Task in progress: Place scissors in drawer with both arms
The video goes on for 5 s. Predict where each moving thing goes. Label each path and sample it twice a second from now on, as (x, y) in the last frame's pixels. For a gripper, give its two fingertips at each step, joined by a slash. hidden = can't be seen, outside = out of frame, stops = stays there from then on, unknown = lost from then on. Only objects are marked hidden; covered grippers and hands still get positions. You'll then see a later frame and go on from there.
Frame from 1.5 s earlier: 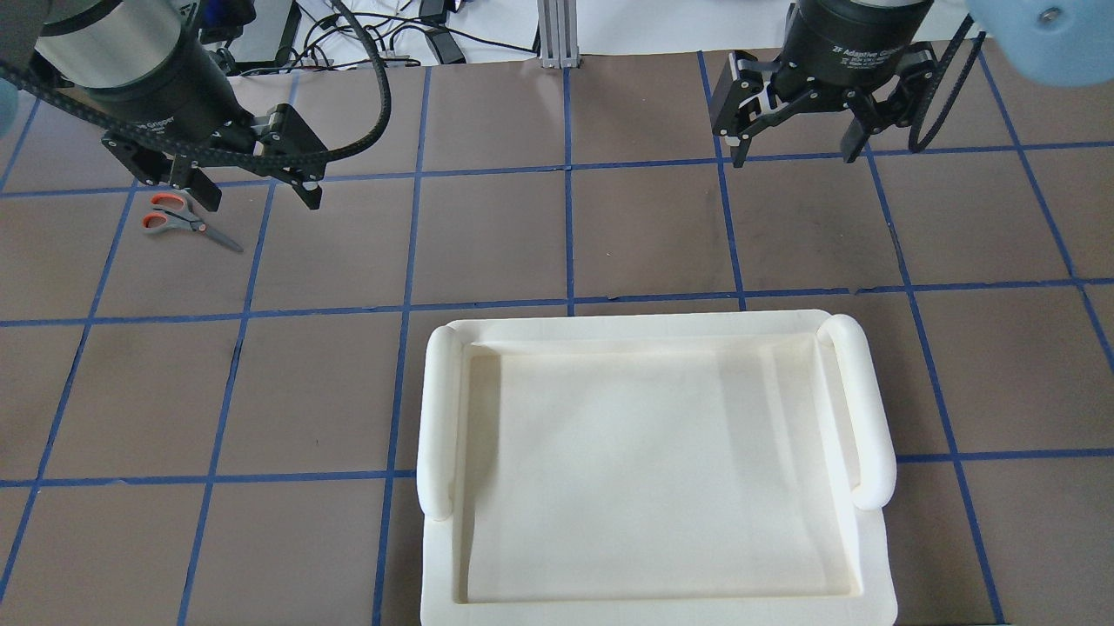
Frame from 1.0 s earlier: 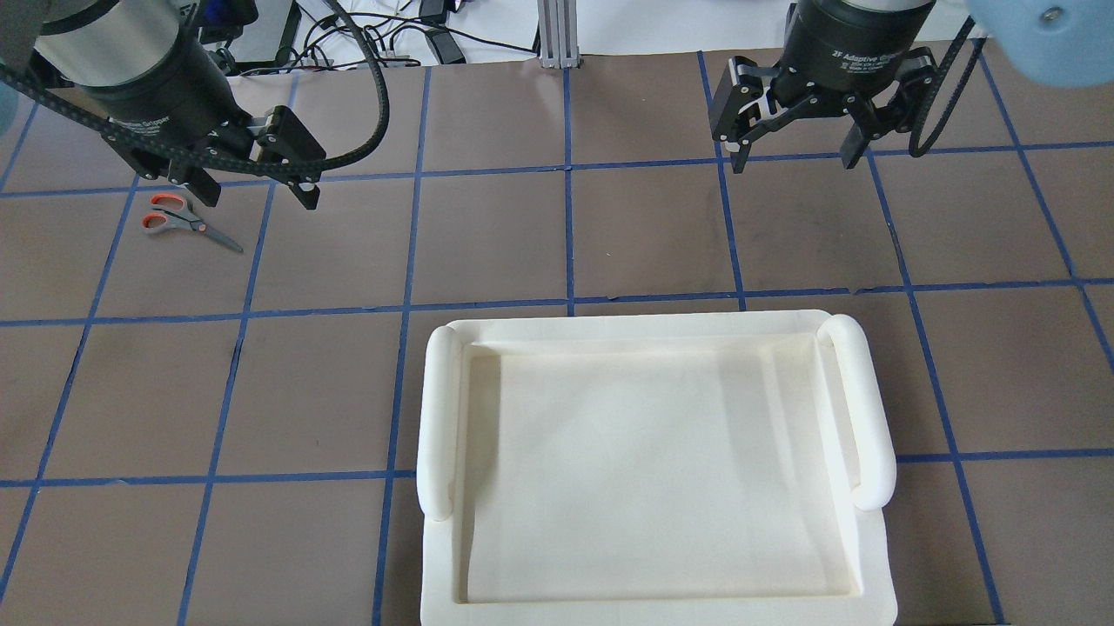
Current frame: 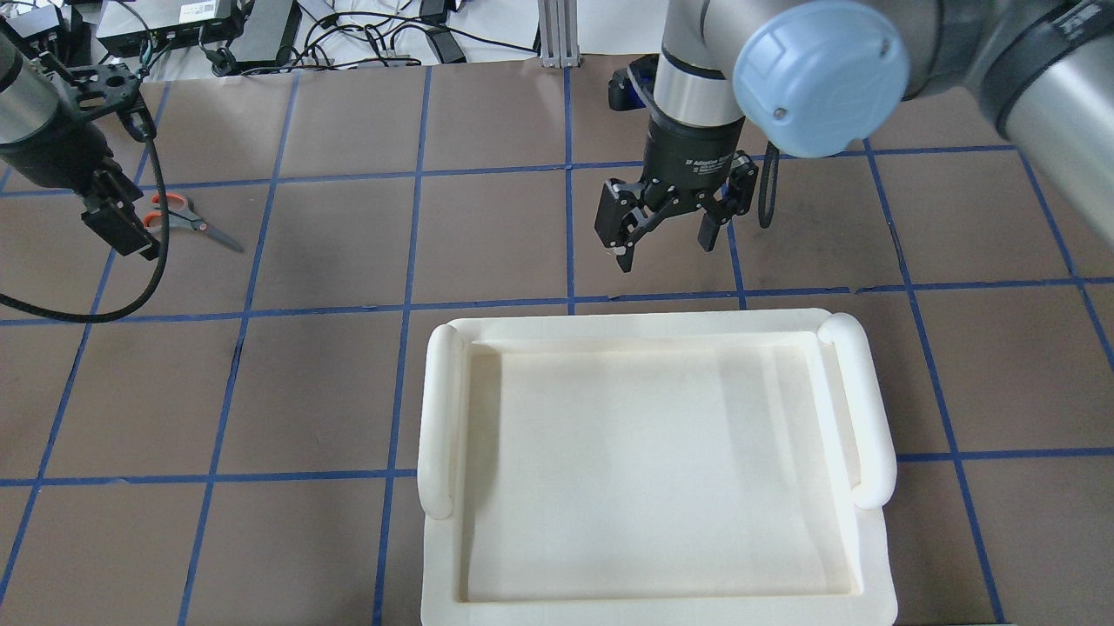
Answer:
cabinet with white tray top: (656, 471) (656, 471) (656, 471) (656, 471) (656, 471) (656, 471) (656, 471) (656, 471) (656, 466) (656, 457) (653, 442)
robot's left gripper: (131, 207)/(132, 264) (167, 214)/(127, 264) (188, 206)/(145, 245) (199, 202)/(161, 241) (204, 204)/(170, 244) (206, 210)/(177, 245) (205, 217)/(184, 242) (206, 218)/(185, 243) (204, 220)/(186, 241) (197, 219)/(185, 233) (190, 212)/(178, 226)
robot's right gripper: (611, 284)/(676, 257) (618, 300)/(639, 251) (603, 320)/(611, 266) (611, 319)/(603, 264) (621, 334)/(610, 279) (625, 337)/(613, 282) (625, 345)/(614, 290) (627, 352)/(616, 298) (628, 357)/(618, 307) (627, 349)/(621, 318) (624, 343)/(620, 319)

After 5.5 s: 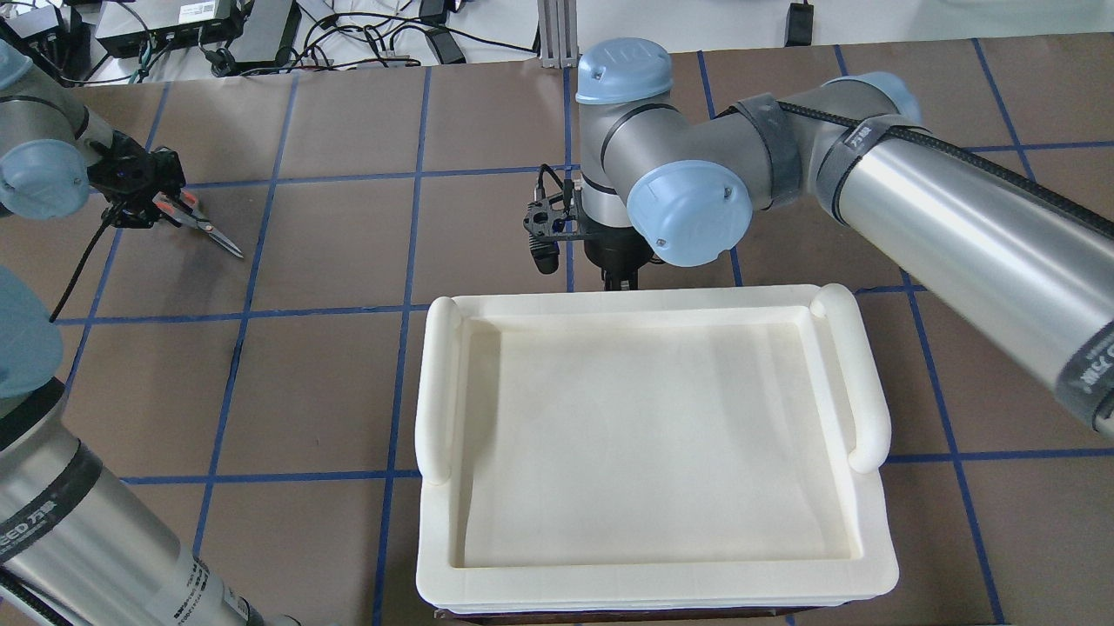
orange-handled scissors: (193, 221) (196, 221) (196, 221) (195, 221) (195, 222) (194, 221) (196, 212) (200, 200) (240, 191) (289, 182) (365, 194)
wooden drawer with white handle: hidden hidden (614, 388) (613, 375) (613, 360) (611, 346) (613, 334) (616, 324) (615, 318) stops
robot's left gripper: (189, 212)/(180, 225) (193, 214)/(181, 231) (203, 199)/(177, 236) (212, 206)/(188, 241) (214, 214)/(196, 240) (211, 218)/(199, 236) (207, 212)/(195, 230) (220, 199)/(207, 218) (241, 183)/(230, 205) (299, 177)/(294, 199) (374, 189)/(375, 212)
robot's right gripper: (620, 332)/(616, 308) (616, 320)/(612, 296) (608, 302)/(605, 278) (605, 285)/(601, 261) (606, 273)/(603, 250) (603, 262)/(600, 240) (613, 241)/(611, 219) (617, 234)/(615, 213) (614, 228)/(612, 207) (614, 224)/(612, 203) (616, 221)/(614, 196)

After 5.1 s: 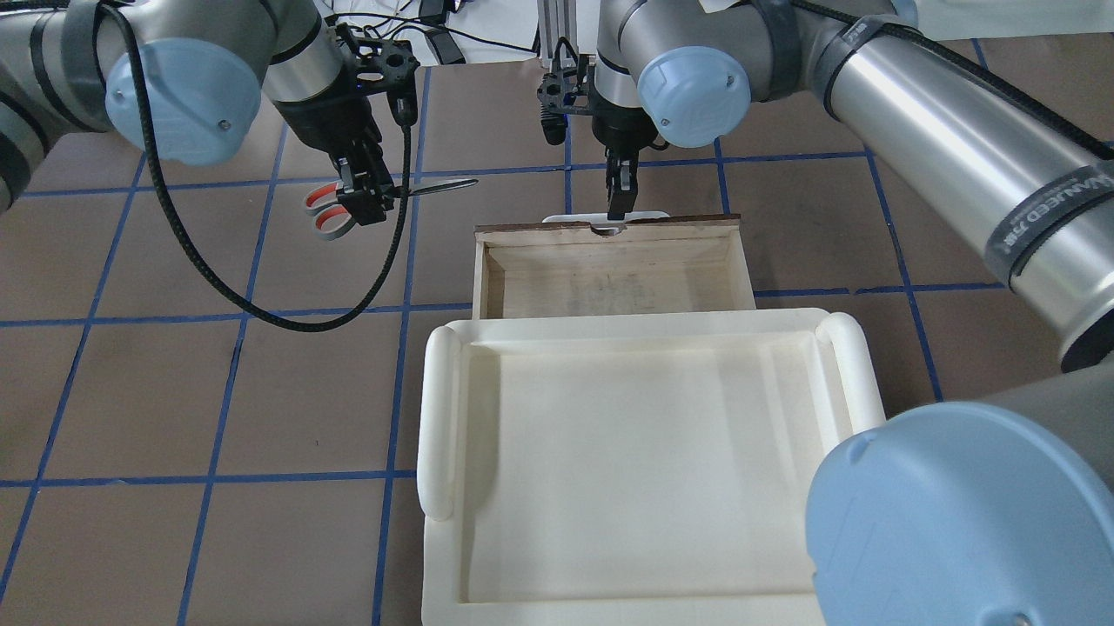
orange-handled scissors: (381, 197) (437, 221) (500, 242) (563, 267) (586, 289) (593, 299) (599, 308) stops
robot's left gripper: (390, 193)/(391, 216) (441, 214)/(444, 239) (505, 231)/(512, 256) (564, 256)/(572, 281) (584, 287)/(591, 312) (591, 293)/(597, 318) (599, 303)/(606, 330) (575, 223)/(597, 288) (375, 159)/(427, 207) (227, 173)/(310, 185) (204, 182)/(296, 182)
robot's right gripper: (618, 216)/(617, 186) (669, 168)/(678, 109) (726, 140)/(768, 83) (738, 118)/(819, 87) (742, 118)/(840, 115) (741, 127)/(840, 129) (741, 124)/(840, 126) (741, 124)/(840, 126) (741, 126)/(839, 128) (741, 123)/(840, 124) (741, 117)/(839, 119)

